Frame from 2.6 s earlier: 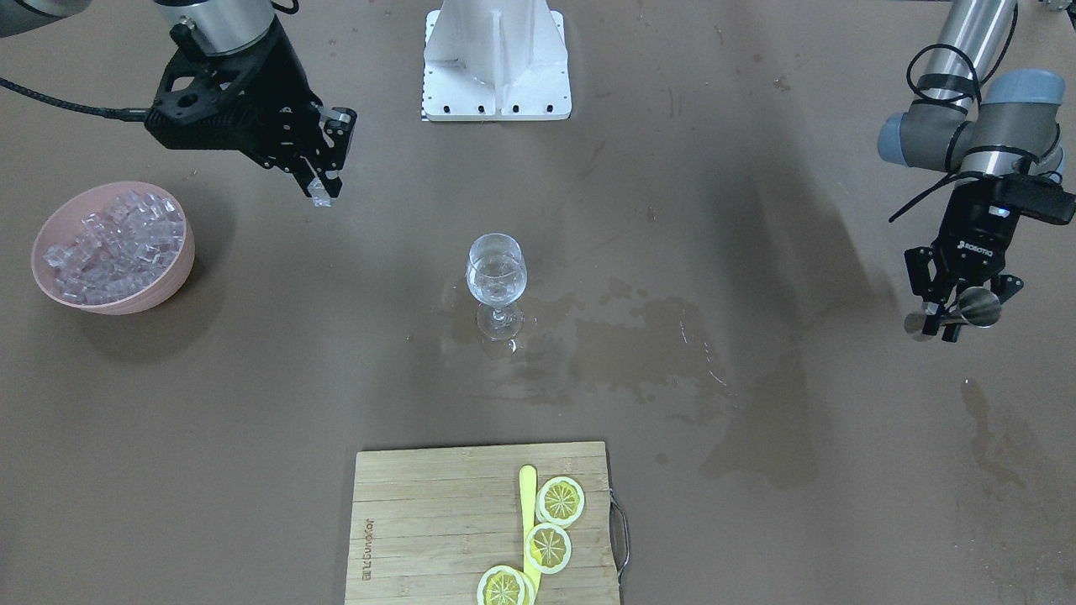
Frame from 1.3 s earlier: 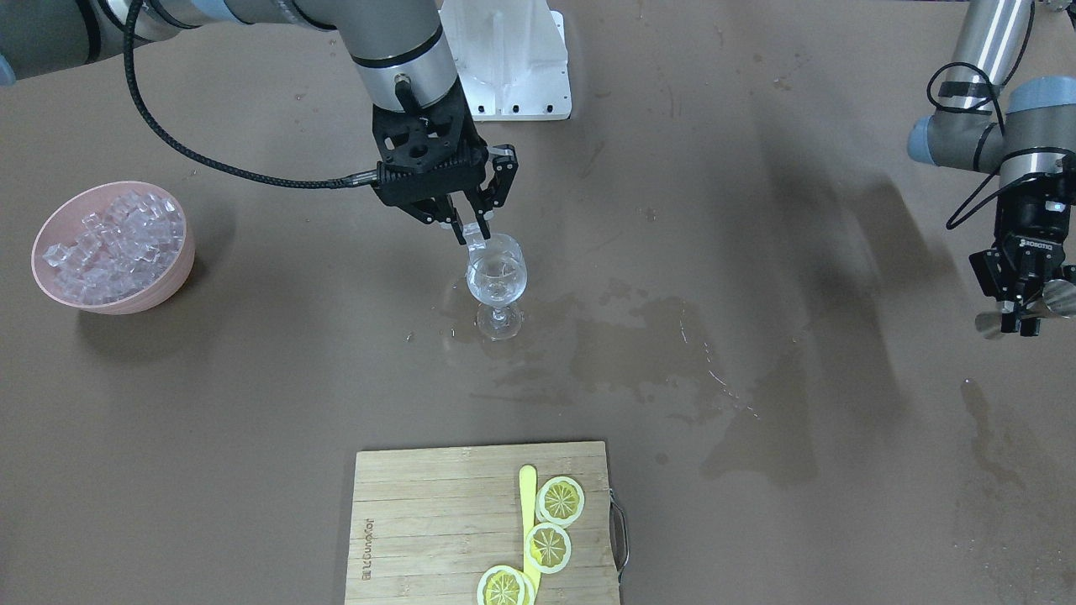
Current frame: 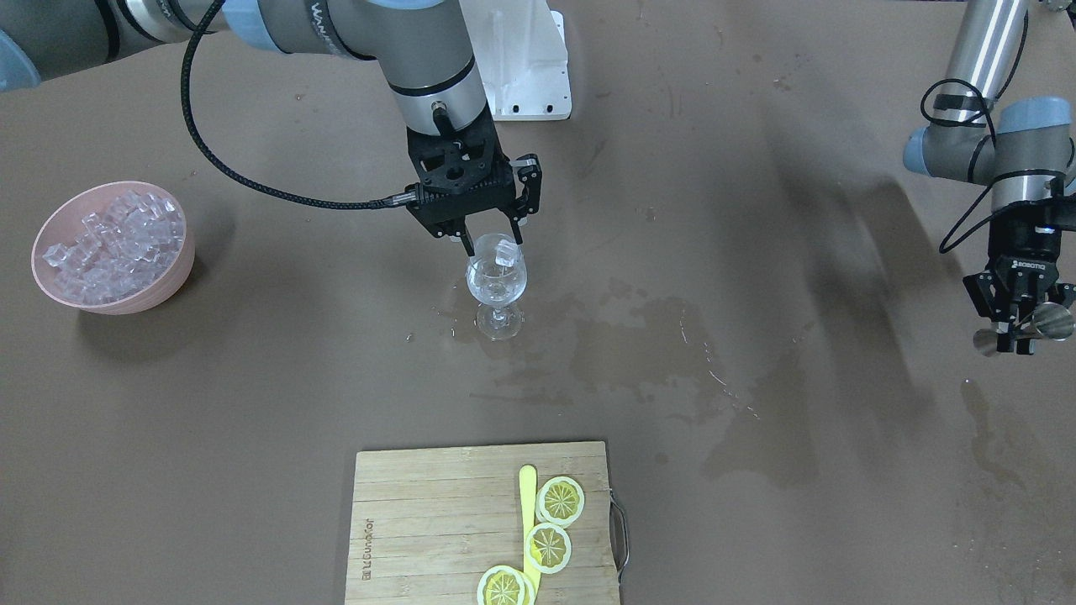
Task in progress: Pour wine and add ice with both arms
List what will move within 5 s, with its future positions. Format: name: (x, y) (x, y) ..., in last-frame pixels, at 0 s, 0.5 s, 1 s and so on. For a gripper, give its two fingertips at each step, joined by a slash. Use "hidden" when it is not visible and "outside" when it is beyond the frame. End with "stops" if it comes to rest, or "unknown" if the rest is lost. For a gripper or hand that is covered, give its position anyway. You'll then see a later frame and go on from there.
clear ice cube: (504, 254) (500, 266) (496, 276) stops
steel jigger: (1026, 328) (1014, 332) (1004, 334) (1001, 334) stops
robot's left gripper: (1023, 355)/(1007, 353) (1014, 358)/(998, 356) (998, 358)/(983, 356) (992, 356)/(977, 354) stops
robot's right gripper: (514, 244)/(477, 253) (512, 242)/(469, 253) (476, 244)/(426, 255) (365, 229)/(312, 241) (196, 236)/(140, 247) (49, 241)/outside outside outside outside outside outside

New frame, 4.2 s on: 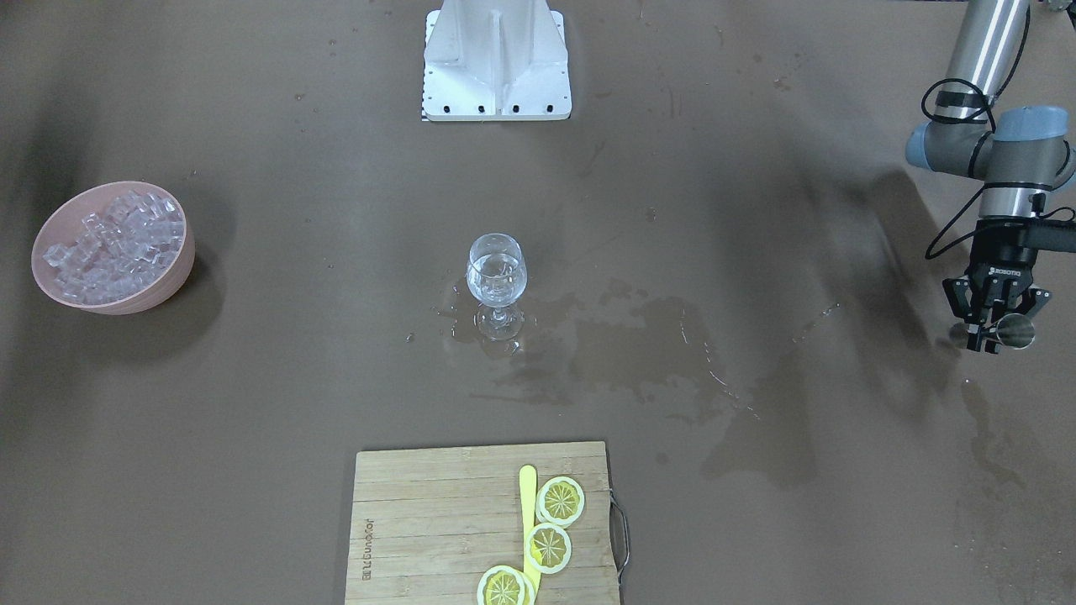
robot's left gripper: (988, 354)/(974, 352) (989, 354)/(974, 352) (989, 353)/(975, 351) (989, 353)/(974, 351) (991, 351)/(976, 349) (994, 346)/(980, 343) (996, 344)/(982, 341) (996, 343)/(982, 341) (996, 344)/(980, 341) (1003, 343)/(971, 337) (1008, 342)/(966, 334)

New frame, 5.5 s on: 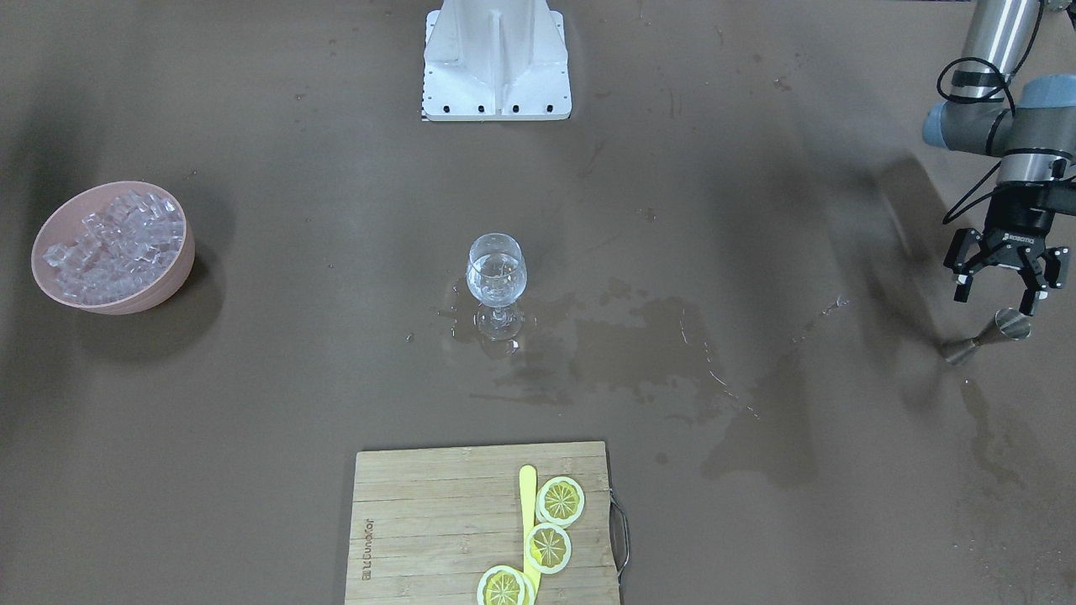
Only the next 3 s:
robot's left gripper: (1022, 317)/(961, 305) (1030, 291)/(971, 277) (1057, 296)/(999, 283) outside/(1064, 289) outside outside outside

